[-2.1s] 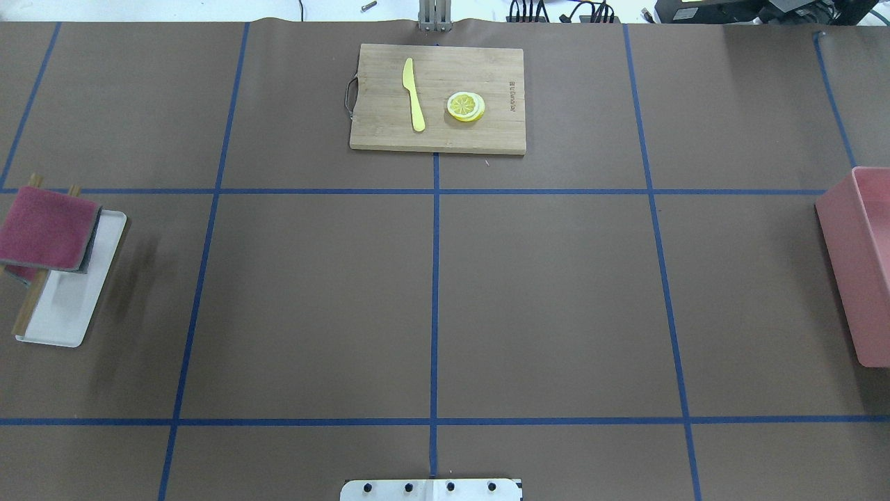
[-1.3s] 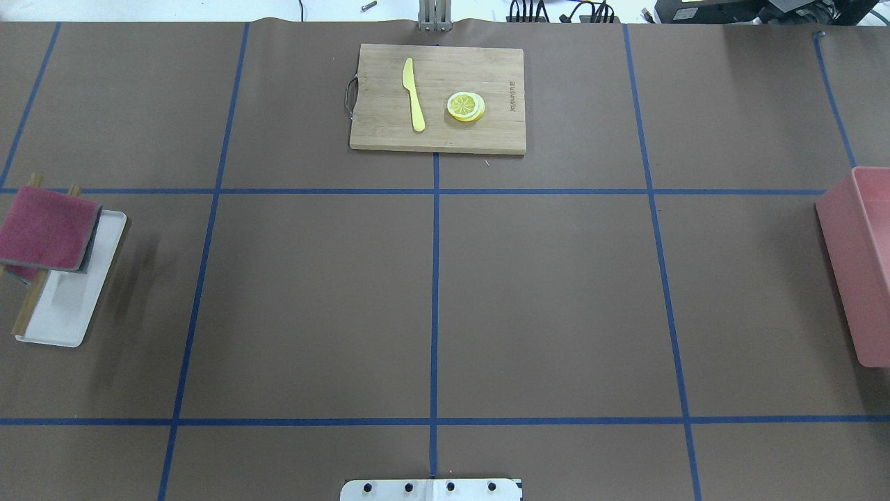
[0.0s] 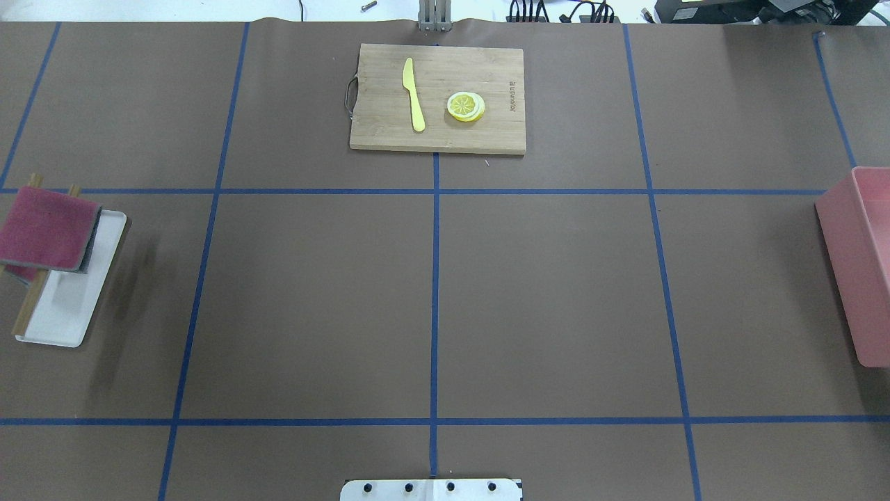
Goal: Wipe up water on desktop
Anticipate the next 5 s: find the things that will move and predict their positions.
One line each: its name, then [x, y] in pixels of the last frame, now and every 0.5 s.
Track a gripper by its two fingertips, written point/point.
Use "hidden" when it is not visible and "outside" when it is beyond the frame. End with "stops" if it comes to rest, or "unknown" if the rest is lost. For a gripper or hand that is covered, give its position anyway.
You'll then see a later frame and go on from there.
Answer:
pink and grey cloth: [46, 232] [47, 232] [46, 232] [42, 230] [40, 226] [40, 220] [37, 152] [106, 118] [236, 135] [366, 163] [431, 177]
robot's left gripper: outside outside/[5, 177] outside/[20, 199] [4, 197]/[14, 199] [9, 197]/[11, 197] [9, 191]/[10, 191] [3, 115]/[4, 115] [71, 76]/[72, 75] [201, 95]/[202, 94] [338, 126]/[339, 125] [412, 141]/[413, 140]
robot's right gripper: outside outside outside outside outside outside outside outside [860, 165]/outside [738, 167]/[780, 137] [630, 184]/[669, 147]

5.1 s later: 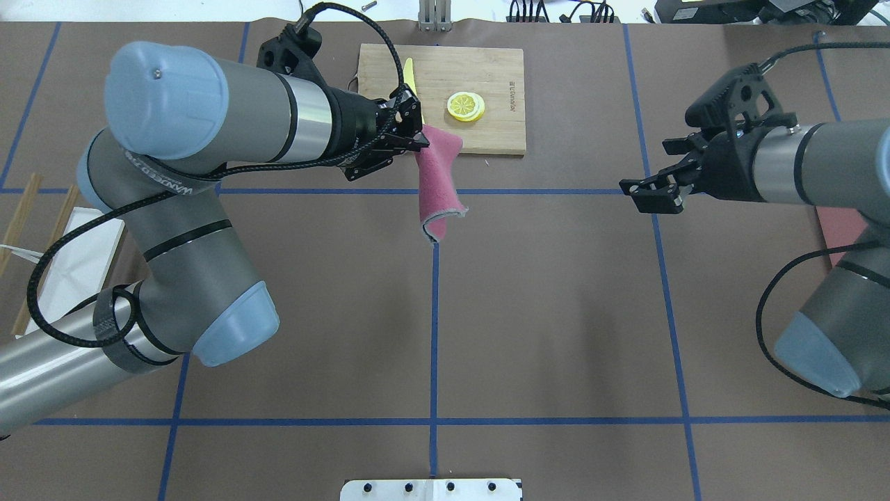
pink and grey cloth: [439, 180] [494, 183] [515, 190] [517, 184] [519, 173] [524, 165] [531, 167] [533, 167] [524, 206] [519, 236] [535, 213]
robot's left gripper: [420, 141]/[421, 140] [477, 144]/[478, 142] [506, 151]/[507, 149] [509, 155]/[510, 153] [501, 135]/[502, 133] [509, 121]/[510, 119] [513, 130]/[514, 128] [512, 131]/[513, 130] [479, 143]/[494, 125] [439, 150]/[482, 100] [345, 150]/[398, 128]
robot's right gripper: [618, 187]/[657, 149] [555, 214]/[594, 173] [523, 228]/[564, 186] [518, 232]/[559, 191] [513, 241]/[555, 198] [511, 242]/[552, 202] [518, 231]/[539, 210] [532, 221]/[533, 220] [532, 219]/[533, 218] [533, 215]/[534, 214] [559, 191]/[560, 190]

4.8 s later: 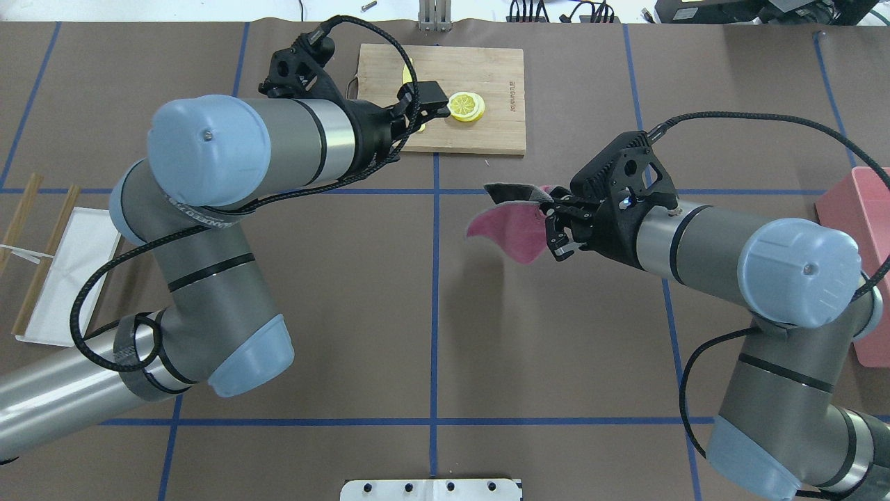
pink and grey cloth: [515, 223] [561, 200] [602, 184] [630, 186] [673, 213] [618, 257] hidden hidden [565, 296] [607, 304] [637, 314]
robot's left gripper: [392, 150]/[438, 111] [278, 137]/[340, 137] [111, 77]/[182, 103] outside outside outside outside outside outside outside outside
robot's right gripper: [543, 204]/[544, 203] [587, 173]/[588, 172] [641, 160]/[643, 160] [672, 165]/[673, 165] [720, 201]/[721, 201] [638, 273]/[639, 272] [509, 298]/[510, 298] [468, 294]/[469, 294] [559, 314]/[560, 314] [667, 324]/[668, 324] [719, 330]/[720, 330]

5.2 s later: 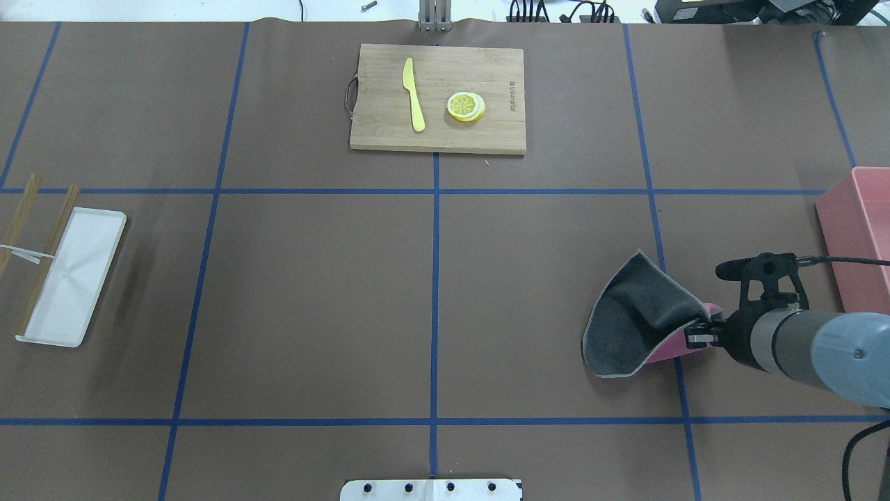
pink and grey cloth: [642, 317] [538, 327] [464, 315] [476, 302] [580, 297] [636, 291] [690, 252] [803, 202] [882, 195] hidden hidden
robot's right gripper: [693, 326]/[694, 325] [546, 302]/[547, 302] [455, 290]/[456, 290] [506, 299]/[508, 299] [648, 314]/[650, 314] [730, 310]/[731, 310] [730, 237]/[731, 237] outside outside outside outside

